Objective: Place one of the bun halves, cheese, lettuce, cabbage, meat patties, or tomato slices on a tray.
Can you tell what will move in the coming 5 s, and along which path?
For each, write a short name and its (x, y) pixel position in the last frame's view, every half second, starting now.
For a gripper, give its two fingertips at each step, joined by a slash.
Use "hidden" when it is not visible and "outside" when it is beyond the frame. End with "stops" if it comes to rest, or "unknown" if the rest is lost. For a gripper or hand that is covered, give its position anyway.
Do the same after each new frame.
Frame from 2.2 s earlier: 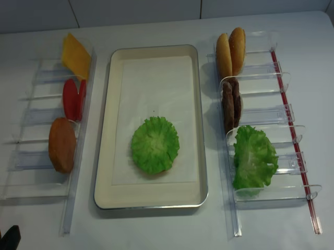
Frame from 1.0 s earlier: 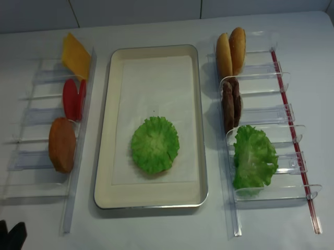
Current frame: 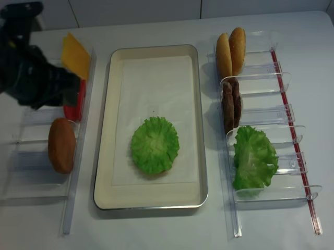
red tomato slice: (81, 100) (81, 100) (80, 100) (78, 94) (78, 81) (85, 81) (94, 86) (103, 91) (132, 117) (152, 135) (157, 138)
black robot gripper: (74, 104)/(59, 104) (89, 92)/(74, 92) (86, 99)/(78, 98) (79, 93)/(74, 93) (77, 81)/(73, 80) (84, 81)/(80, 82) (92, 86)/(89, 88) (101, 90)/(98, 94) (128, 116)/(126, 119) (148, 133)/(146, 137) (155, 136)/(152, 139)

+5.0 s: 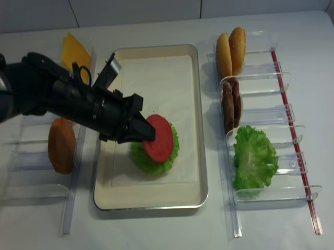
red tomato slice: (158, 138) (158, 139) (158, 139) (157, 141) (156, 143) stops
black robot gripper: (155, 136)/(152, 139) (155, 137)/(152, 140) (155, 138)/(152, 141) (153, 138)/(149, 143) (151, 138)/(144, 145) (149, 138)/(139, 147) (139, 133)/(123, 139) (109, 113)/(90, 115) (69, 88)/(50, 87) (32, 169)/(12, 171) (31, 195)/(12, 193)

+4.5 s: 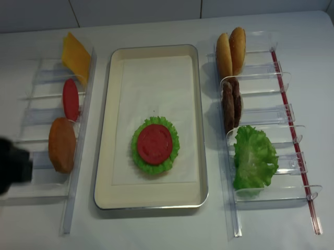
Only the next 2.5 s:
black robot gripper: (30, 173)/(10, 175) (31, 195)/(12, 194) (32, 218)/(13, 212) (31, 235)/(13, 227) (19, 230)/(7, 224) (7, 225)/(1, 221)

